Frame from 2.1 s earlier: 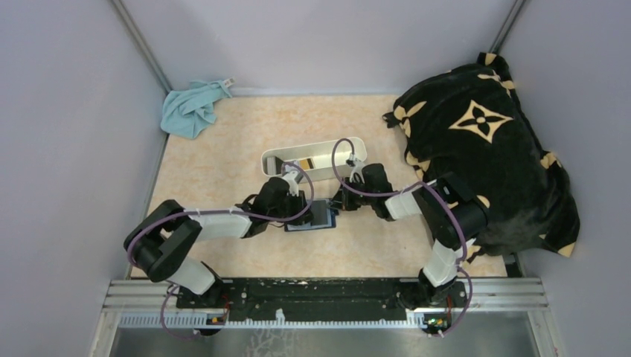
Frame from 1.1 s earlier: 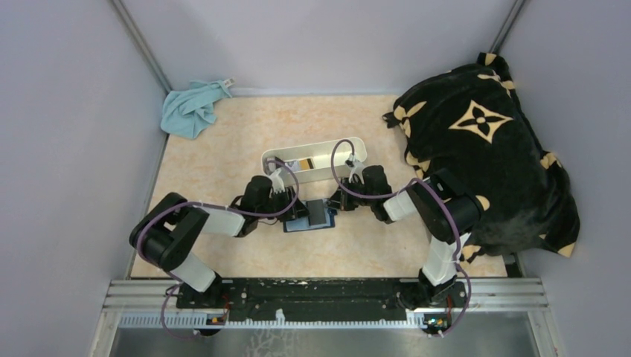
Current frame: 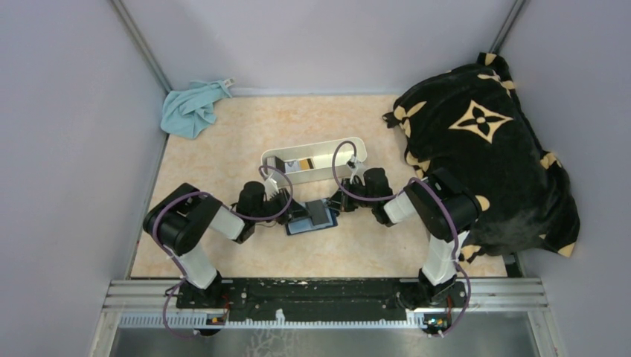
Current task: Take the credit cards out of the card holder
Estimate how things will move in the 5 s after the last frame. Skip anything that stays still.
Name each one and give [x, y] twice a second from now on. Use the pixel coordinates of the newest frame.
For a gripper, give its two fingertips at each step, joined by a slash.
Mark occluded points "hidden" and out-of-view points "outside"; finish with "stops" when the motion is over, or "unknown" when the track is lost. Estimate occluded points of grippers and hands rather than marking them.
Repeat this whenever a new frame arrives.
blue card holder: [311, 217] [311, 213] [311, 209] [317, 217] [320, 220] [320, 218] [322, 219] [323, 219] [323, 219] [324, 220] [329, 225]
dark grey card: [317, 212] [317, 211] [317, 209] [322, 211] [325, 214] [328, 217] [330, 219] [331, 220] [330, 219] [331, 218] [335, 219]
robot's left gripper: [310, 214]/[312, 213] [311, 212]/[313, 210] [309, 206]/[312, 204] [314, 211]/[316, 209] [319, 217]/[320, 216] [319, 215]/[320, 215] [319, 216]/[319, 216] [321, 217]/[322, 217] [322, 217]/[324, 216] [323, 217]/[325, 215] [327, 216]/[328, 215]
robot's right gripper: [326, 205]/[326, 205] [326, 205]/[326, 205] [328, 206]/[328, 206] [328, 204]/[328, 204] [330, 206]/[330, 206] [338, 211]/[338, 211] [338, 211]/[339, 211] [341, 220]/[341, 220] [339, 218]/[339, 218] [337, 217]/[337, 217] [337, 211]/[337, 211]

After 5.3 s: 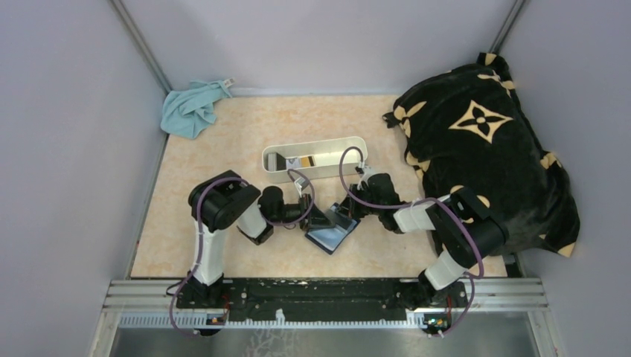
robot's left gripper: [334, 223]/[335, 222] [332, 225]/[333, 223] [334, 221]/[335, 219] [334, 220]/[335, 219] [335, 218]/[336, 216] [339, 216]/[340, 214] [342, 217]/[344, 213] [344, 216]/[344, 216] [337, 217]/[337, 216] [331, 217]/[332, 217] [325, 221]/[327, 220]
robot's right gripper: [336, 210]/[336, 210] [337, 210]/[337, 210] [340, 212]/[346, 211] [342, 212]/[348, 211] [341, 211]/[347, 210] [343, 209]/[348, 208] [342, 209]/[348, 208] [344, 210]/[350, 209] [351, 214]/[357, 213] stops

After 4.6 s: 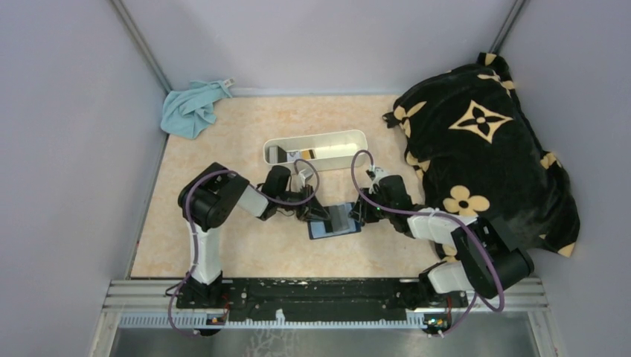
dark grey card: [333, 219] [325, 220] [318, 216] [316, 205] [320, 202] [322, 202] [322, 199] [320, 187] [299, 136] [284, 127] [279, 141]
robot's left gripper: [329, 218]/[330, 217] [324, 221]/[325, 220] [316, 215]/[316, 215] [315, 204]/[315, 204] [320, 202]/[320, 202] [322, 204]/[322, 205] [321, 204]/[321, 204] [320, 198]/[320, 198] [295, 127]/[295, 127] [279, 139]/[279, 139] [275, 149]/[275, 149]
robot's right gripper: [350, 214]/[354, 214] [349, 213]/[353, 213] [349, 213]/[353, 213] [336, 207]/[342, 205] [329, 209]/[333, 206] [328, 205]/[328, 205] [328, 200]/[328, 200] [327, 201]/[331, 197] [331, 204]/[339, 201] [332, 210]/[339, 207] [332, 210]/[340, 208]

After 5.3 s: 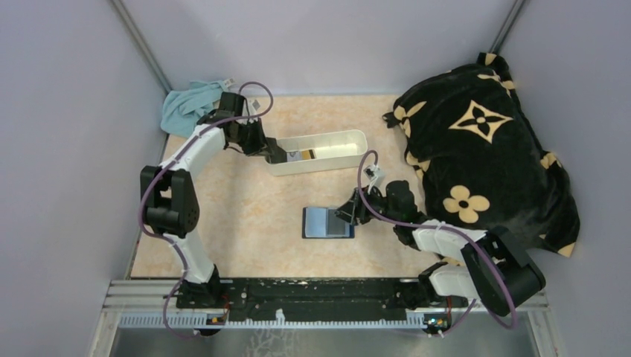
dark grey card: [275, 151] [275, 150] [276, 148] [277, 147] [276, 137] [277, 146] [277, 150] [278, 151] hidden hidden [279, 151]
robot's left gripper: [273, 154]/[273, 154] [274, 150]/[274, 150] [275, 150]/[275, 150] [278, 151]/[278, 151] [277, 140]/[277, 140] [276, 148]/[276, 148] [276, 154]/[276, 154] [275, 154]/[279, 153] [268, 149]/[272, 148] [311, 166]/[311, 166] [286, 182]/[301, 184]
robot's right gripper: [333, 213]/[341, 210] [336, 213]/[344, 210] [338, 212]/[346, 210] [339, 214]/[347, 212] [342, 216]/[350, 213] [344, 217]/[352, 214] [345, 217]/[353, 215] [345, 218]/[353, 216] [345, 218]/[353, 216] [339, 213]/[348, 209] [336, 214]/[343, 213]

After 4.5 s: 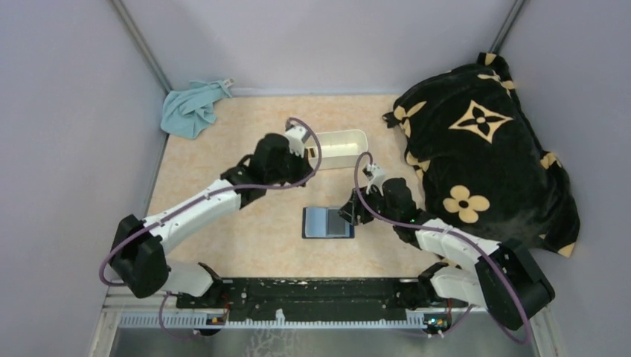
robot's left gripper: [311, 170]/[311, 170] [290, 182]/[301, 184] [312, 203]/[312, 203] [310, 223]/[310, 223] [315, 224]/[315, 224] stops
robot's right gripper: [338, 212]/[347, 209] [336, 215]/[343, 213] [340, 217]/[341, 216] [341, 218]/[350, 216] [338, 219]/[345, 217] [343, 220]/[350, 218] stops

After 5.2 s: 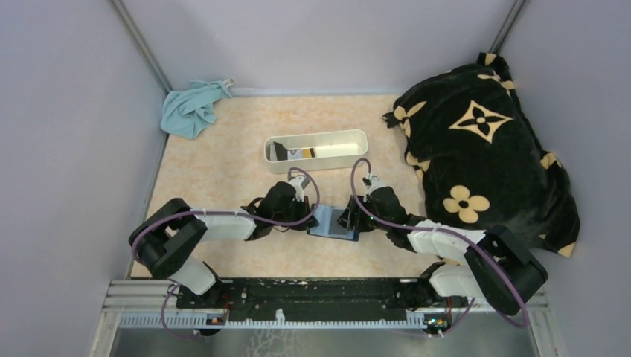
black card with logo: [339, 222] [337, 216] [330, 219] [325, 220] [323, 220] [322, 220] [324, 220] [325, 219] [329, 217] [334, 213] [334, 210]
robot's left gripper: [317, 223]/[317, 223] [318, 223]/[318, 223] [316, 223]/[316, 223] [311, 222]/[311, 222] [302, 220]/[302, 220] [311, 223]/[311, 223] [315, 223]/[315, 223] [317, 223]/[317, 223] [317, 223]/[317, 223] [310, 221]/[318, 223] [311, 206]/[320, 211]
robot's right gripper: [337, 221]/[347, 221] [330, 218]/[339, 217] [324, 216]/[333, 216] [324, 217]/[334, 216] [325, 219]/[334, 219] [327, 222]/[336, 223] [327, 222]/[335, 222] [329, 221]/[330, 221] [333, 219]/[333, 219] [342, 214]/[342, 214] [336, 212]/[336, 212]

